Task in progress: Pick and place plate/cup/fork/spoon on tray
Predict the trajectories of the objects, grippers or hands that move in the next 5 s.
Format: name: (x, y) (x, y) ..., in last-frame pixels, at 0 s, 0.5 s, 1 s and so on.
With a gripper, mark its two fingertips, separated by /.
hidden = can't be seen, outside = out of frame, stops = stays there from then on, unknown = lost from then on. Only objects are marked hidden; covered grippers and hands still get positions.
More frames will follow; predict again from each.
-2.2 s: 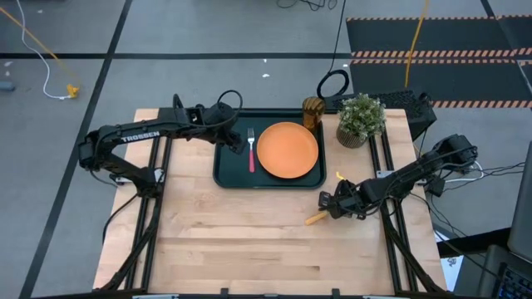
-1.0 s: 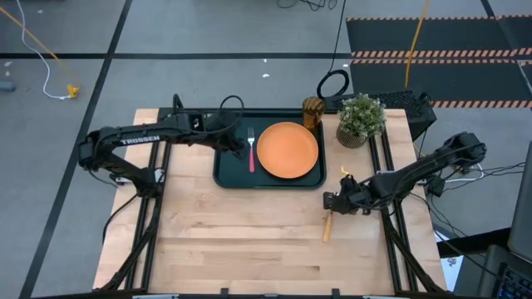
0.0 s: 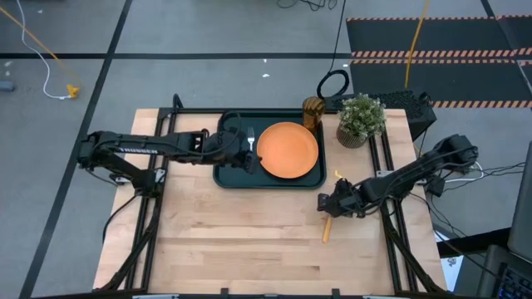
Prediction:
orange-handled spoon: (331, 218) (329, 217) (327, 217) (323, 210) (320, 184) (316, 165) (316, 157) (314, 142) (318, 119) (332, 109) (334, 109)
robot's left gripper: (256, 155)/(262, 159) (256, 157)/(262, 162) (256, 158)/(262, 163) (262, 165)/(267, 170) (277, 177)/(286, 189) (304, 177)/(314, 191) (302, 173)/(312, 181) (306, 169)/(307, 169) (304, 137)/(305, 137) (323, 141)/(324, 142) (323, 136)/(324, 137)
robot's right gripper: (324, 210)/(332, 213) (327, 212)/(332, 213) (328, 212)/(329, 212) (320, 201)/(320, 202) (317, 174)/(318, 174) (315, 162)/(315, 162) (316, 145)/(316, 146) (317, 142)/(317, 142) (325, 130)/(322, 130) (330, 118)/(326, 115) (323, 118)/(322, 117)

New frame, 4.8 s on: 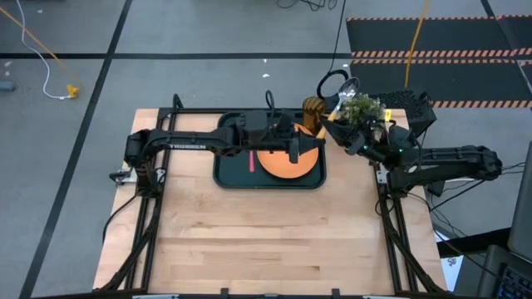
orange-handled spoon: (335, 110) (334, 107) (335, 107) (321, 115) (312, 121) (309, 123) (307, 124) (305, 125) (304, 124) (292, 119) (267, 120)
robot's left gripper: (324, 140)/(325, 141) (321, 133)/(323, 137) (290, 101)/(298, 110) (296, 109)/(305, 118) (305, 116)/(314, 125) (303, 114)/(313, 122) (304, 120)/(312, 126) (306, 123)/(309, 125) (304, 123)/(306, 124) (302, 113)/(303, 113) (266, 115)/(267, 115)
robot's right gripper: (324, 119)/(321, 116) (322, 118)/(322, 117) (324, 116)/(324, 116) (311, 127)/(312, 127) (305, 133)/(305, 132) (308, 129)/(308, 128) (306, 133)/(306, 133) (304, 138)/(304, 137) (303, 139)/(306, 136) (312, 148)/(316, 140) (327, 153)/(331, 147)

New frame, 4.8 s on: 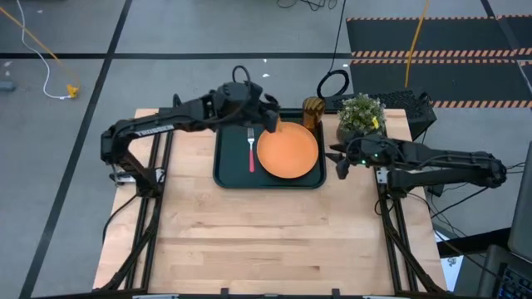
orange-handled spoon: (274, 113) (255, 135) (239, 152) (235, 149) (234, 149) (236, 150) (238, 151) (240, 150) (246, 138) (256, 124) (263, 120)
robot's left gripper: (279, 105)/(280, 106) (255, 137)/(256, 138) (240, 147)/(241, 147) (238, 142)/(238, 142) (236, 141)/(238, 141) (237, 142)/(242, 143) (233, 146)/(242, 147) (241, 146)/(244, 147) (247, 133)/(247, 133) (261, 115)/(261, 115) (266, 116)/(266, 116)
robot's right gripper: (324, 153)/(329, 147) (327, 152)/(331, 147) (326, 156)/(330, 151) (326, 157)/(330, 152) (324, 155)/(328, 150) (324, 156)/(327, 152) (324, 156)/(328, 152) (325, 155)/(328, 152) (313, 150)/(315, 147) (276, 148)/(279, 142) (260, 147)/(263, 139)

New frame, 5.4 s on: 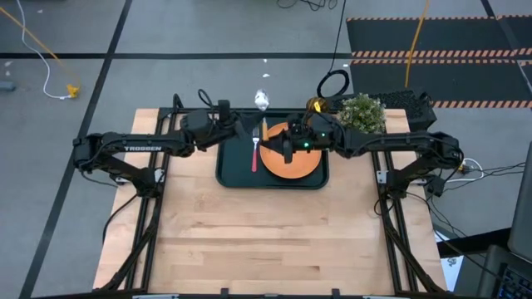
orange-handled spoon: (263, 118) (267, 118) (271, 119) (274, 120) (277, 124) (279, 128) (279, 131) (279, 132) (278, 130) (277, 124) (275, 124)
robot's left gripper: (265, 113)/(265, 113) (266, 112)/(266, 114) (262, 119)/(257, 123) (268, 116)/(261, 123) (282, 119)/(274, 126) (279, 121)/(275, 125) (279, 126)/(276, 129) (282, 129)/(278, 132) (280, 130)/(279, 131) (278, 121)/(277, 121) (281, 121)/(281, 121)
robot's right gripper: (260, 144)/(261, 142) (261, 142)/(261, 142) (274, 147)/(273, 147) (279, 146)/(278, 146) (286, 149)/(285, 149) (289, 153)/(288, 153) (291, 156)/(290, 156) (292, 156)/(291, 156) (293, 154)/(287, 154) (298, 141)/(290, 142) (314, 130)/(312, 127)

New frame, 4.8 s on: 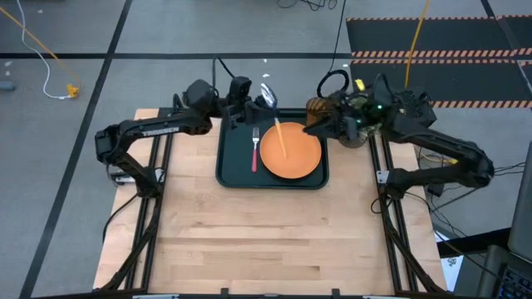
orange-handled spoon: (276, 119) (274, 131) (247, 138) (239, 150) (240, 150) stops
robot's left gripper: (278, 114)/(277, 114) (277, 126)/(277, 127) (240, 128)/(242, 129) (238, 145)/(239, 145) (237, 144)/(239, 144) (240, 145)/(242, 145) (236, 138)/(242, 138) (228, 115)/(233, 118) (217, 118)/(220, 124) (220, 135)/(220, 138) (209, 153)/(209, 153)
robot's right gripper: (308, 131)/(303, 130) (318, 128)/(317, 125) (318, 128)/(317, 125) (318, 128)/(317, 125) (318, 132)/(317, 128) (320, 136)/(318, 132) (320, 136)/(319, 132) (321, 136)/(319, 132) (325, 135)/(325, 135) (328, 139)/(328, 139) (323, 138)/(323, 138)

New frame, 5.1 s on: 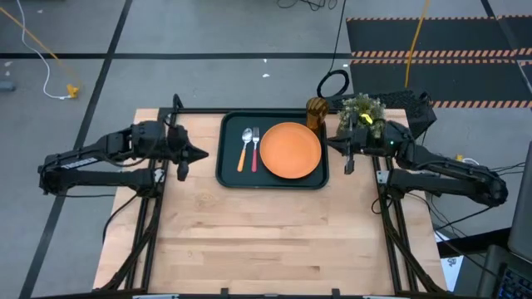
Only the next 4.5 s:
robot's left gripper: (208, 154)/(208, 155) (216, 162)/(216, 162) (215, 169)/(215, 170) (220, 169)/(220, 169) (220, 168)/(220, 168) (220, 168)/(220, 168) (220, 167)/(220, 167) (220, 166)/(220, 166) (219, 165)/(219, 165) (208, 167)/(208, 167)
robot's right gripper: (323, 138)/(323, 138) (323, 150)/(323, 150) (325, 157)/(325, 157) (327, 157)/(327, 157) (329, 171)/(329, 171) (331, 174)/(331, 174) (334, 171)/(334, 171) (333, 174)/(333, 174) stops

